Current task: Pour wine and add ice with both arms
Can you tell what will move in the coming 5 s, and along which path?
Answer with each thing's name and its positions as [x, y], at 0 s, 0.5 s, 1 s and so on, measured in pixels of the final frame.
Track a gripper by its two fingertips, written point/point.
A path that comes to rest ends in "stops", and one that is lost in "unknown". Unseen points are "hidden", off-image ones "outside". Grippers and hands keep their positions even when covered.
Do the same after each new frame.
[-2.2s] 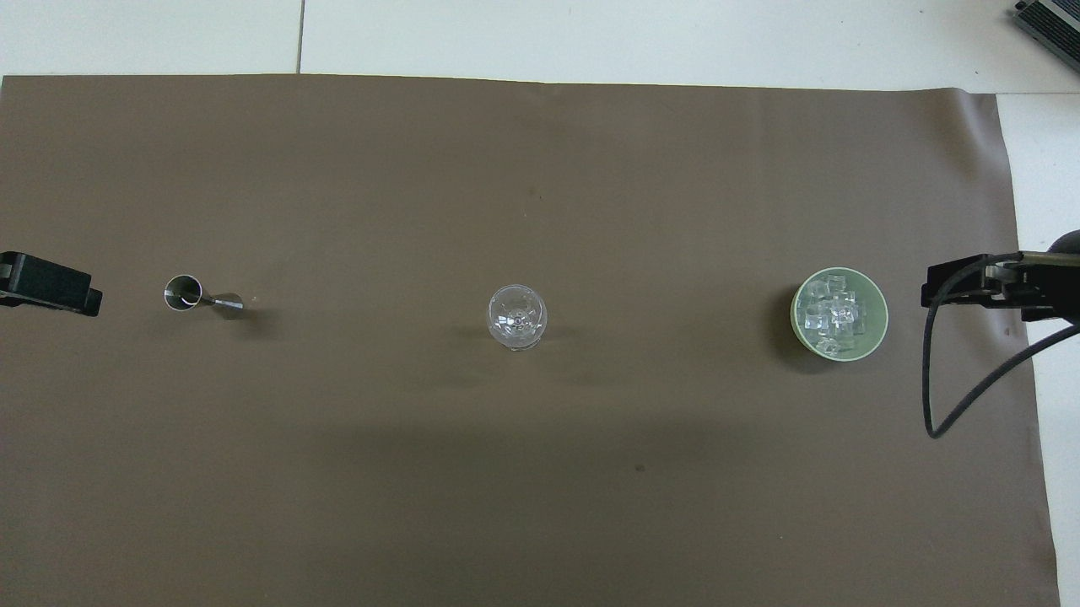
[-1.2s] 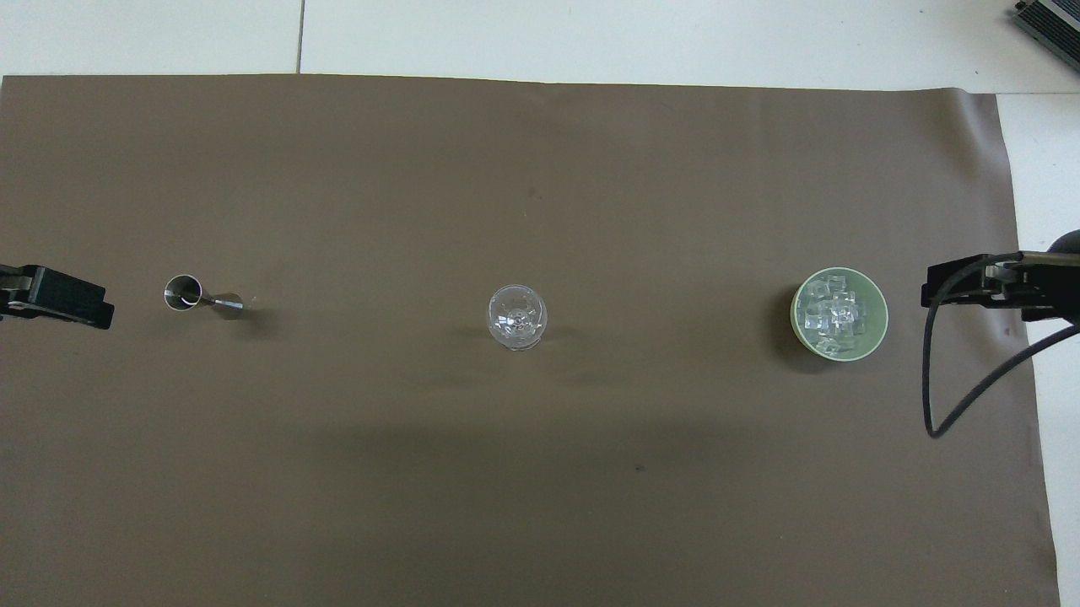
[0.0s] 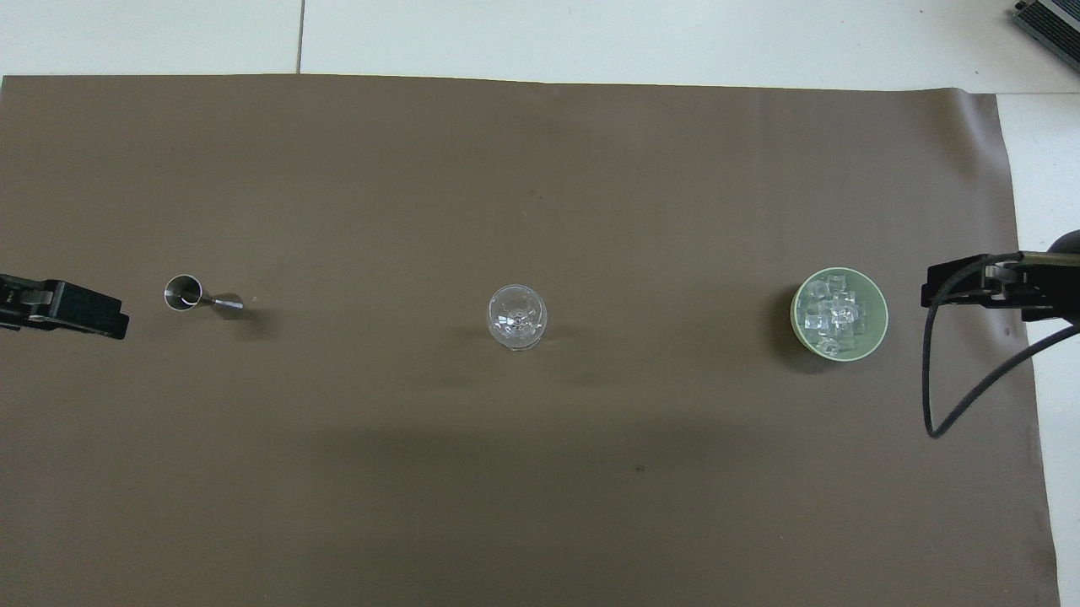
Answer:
robot's left gripper: [117, 326]/[19, 319] [111, 322]/[13, 315] [107, 318]/[8, 313] [111, 318]/[12, 312] [104, 297]/[5, 293] [84, 237]/[1, 256] [105, 188]/[49, 248] [87, 146]/[64, 225] [43, 120]/[58, 200] [46, 143]/[64, 216] [51, 170]/[71, 241]

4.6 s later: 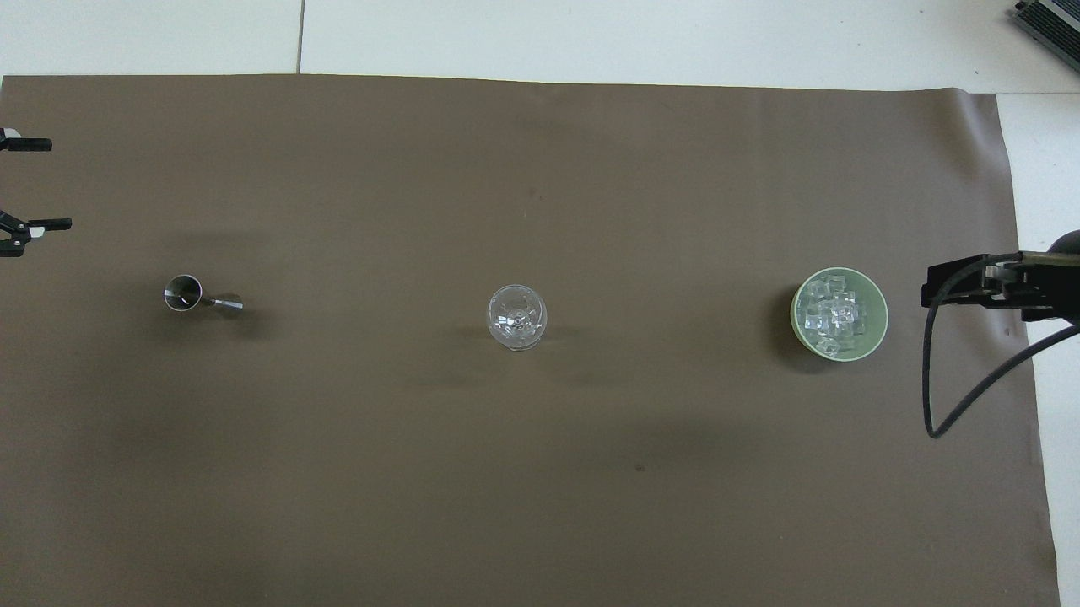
robot's left gripper: [47, 146]/[66, 219] [52, 176]/[72, 247] [61, 202]/[83, 270] [79, 223]/[101, 288] [91, 237]/[112, 301] [89, 238]/[110, 302] [105, 246]/[123, 310] [120, 254]/[134, 319] [159, 275]/[171, 337] [196, 286]/[207, 345] [198, 281]/[211, 340]

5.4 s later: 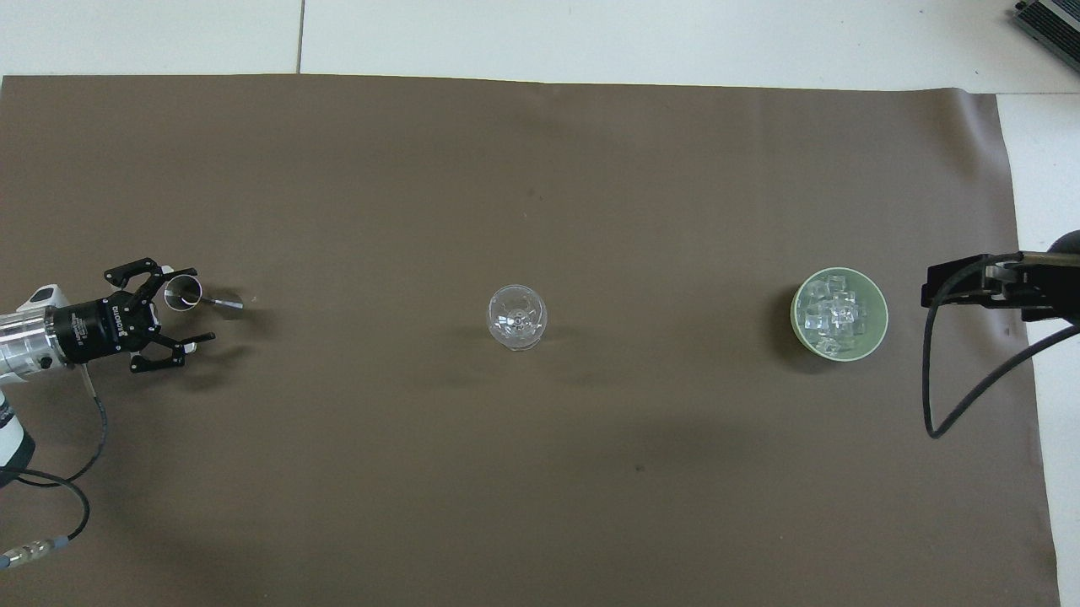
steel jigger: [201, 298] [201, 298] [202, 300] [205, 305] [206, 305] [207, 305] [198, 294] [206, 291] [221, 289] [265, 294] [325, 296]
robot's left gripper: [195, 273]/[211, 331] [201, 274]/[219, 333] [206, 280]/[223, 333] [221, 296]/[225, 310] [221, 297]/[226, 310] [223, 297]/[227, 311] [216, 286]/[220, 300] [226, 282]/[228, 297] [237, 279]/[238, 295] [285, 288]/[284, 305] [349, 292]/[347, 310]

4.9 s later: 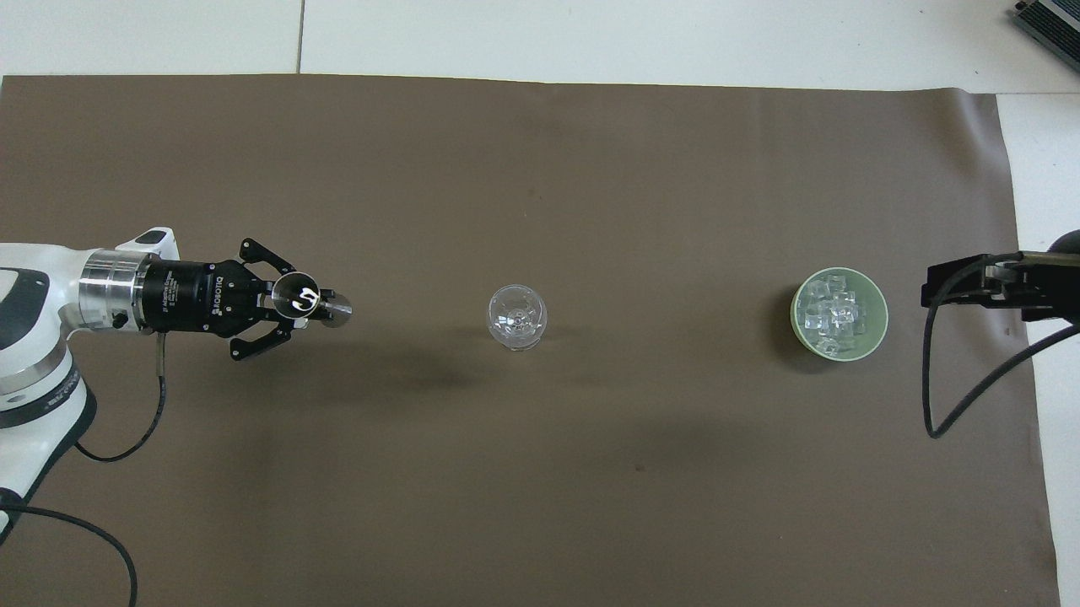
steel jigger: [309, 300] [363, 286] [405, 283] [437, 295] [455, 295] [466, 286] [475, 278] [478, 281] [478, 302] [483, 312] [484, 311]
robot's left gripper: [332, 294]/[330, 312] [381, 282]/[380, 299] [422, 282]/[422, 300] [438, 291]/[437, 308] [447, 289]/[446, 306] [449, 282]/[449, 299] [448, 268]/[449, 285] [452, 274]/[452, 291] [451, 291]/[449, 308] stops

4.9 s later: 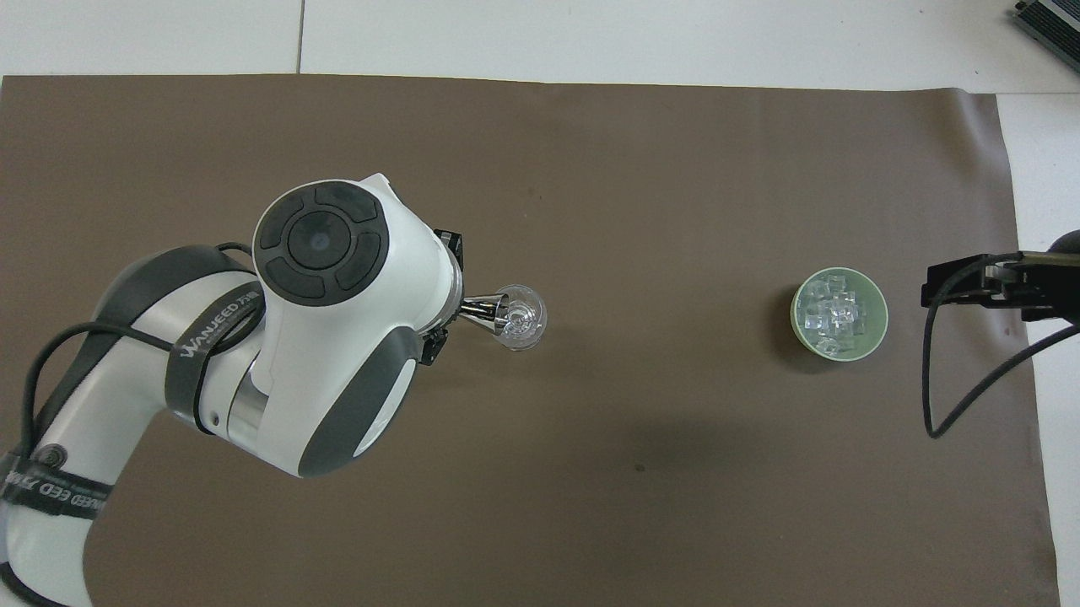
steel jigger: [483, 312] [493, 308] [490, 301] hidden hidden hidden hidden [437, 273] [372, 266] [324, 264] [276, 272]
robot's left gripper: [454, 295]/[450, 312] [464, 289]/[460, 306] [459, 282]/[455, 299] [442, 276]/[437, 293] [452, 268]/[447, 285] [462, 269]/[456, 286] [448, 265]/[443, 283] [410, 252]/[405, 270] [348, 253]/[344, 271] [316, 261]/[315, 278] [275, 267]/[277, 284]

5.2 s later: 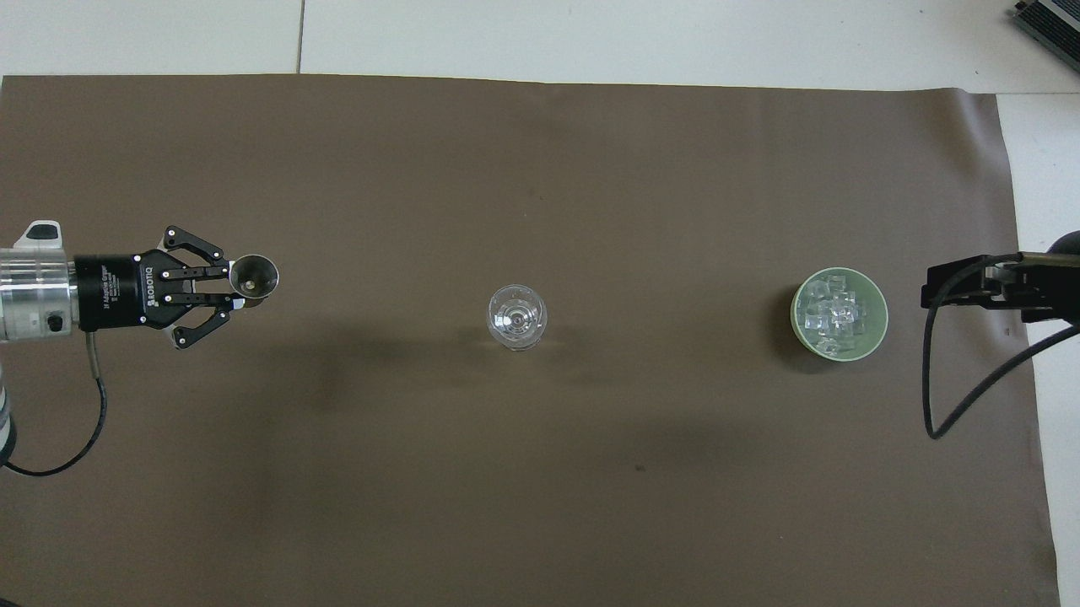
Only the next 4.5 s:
steel jigger: [253, 280] [228, 292] [218, 280] [201, 261] [201, 255] [209, 261] [218, 270] [221, 275] stops
clear ice cube: [832, 327] [832, 327] [832, 327] [832, 327] [832, 327] [832, 327] [832, 327] [832, 327] [832, 327] [854, 315]
robot's left gripper: [261, 274]/[263, 290] [247, 286]/[249, 301] [238, 274]/[241, 289] [219, 255]/[223, 269] [220, 252]/[224, 265] [230, 256]/[234, 269] [237, 266]/[241, 278] [239, 269]/[243, 281] [238, 267]/[245, 290] [222, 258]/[238, 315]
robot's right gripper: [1024, 309]/[929, 297] [992, 296]/[903, 288] [938, 298]/[863, 304] [910, 295]/[847, 321] [890, 294]/[835, 324] [868, 300]/[827, 323] [861, 304]/[829, 322] [857, 308]/[830, 323] [847, 314]/[834, 321] [871, 301]/[856, 308]

